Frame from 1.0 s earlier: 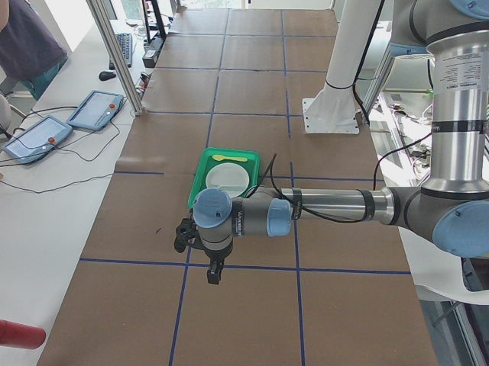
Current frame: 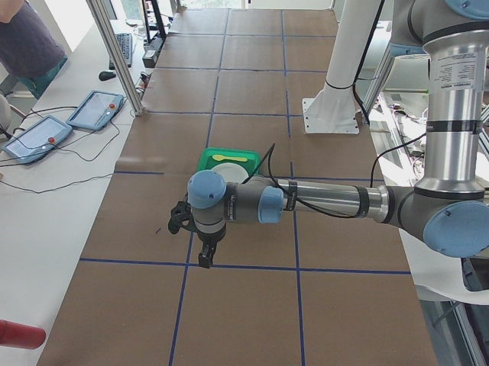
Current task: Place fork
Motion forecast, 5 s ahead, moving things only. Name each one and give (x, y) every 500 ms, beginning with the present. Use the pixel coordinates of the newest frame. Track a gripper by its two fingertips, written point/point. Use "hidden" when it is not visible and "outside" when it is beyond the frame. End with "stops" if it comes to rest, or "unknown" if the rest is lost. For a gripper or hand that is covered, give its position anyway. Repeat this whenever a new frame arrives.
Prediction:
pale plastic fork: hidden (227, 182) (227, 182) (227, 182) (227, 182) (227, 182) (227, 182) (226, 183) (225, 184) (222, 195) (223, 198)
black robot gripper: (204, 268)/(206, 262) (210, 216)/(211, 211) (215, 194)/(216, 190) (219, 190)/(220, 185) (221, 191)/(222, 186) (223, 192)/(224, 187) (223, 192)/(224, 187) (222, 190)/(223, 186) (221, 188)/(222, 185) (219, 199)/(219, 196) (216, 201)/(217, 197)

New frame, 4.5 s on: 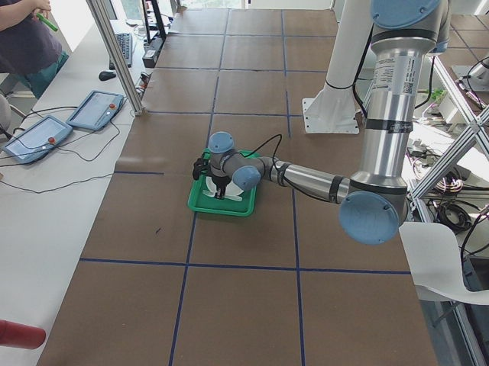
black robot gripper: (219, 199)/(219, 196) (216, 201)/(217, 197) (213, 203)/(215, 198) (211, 204)/(212, 200) (207, 226)/(209, 221) (203, 248)/(205, 242) (204, 268)/(206, 262) (216, 281)/(218, 274) stops

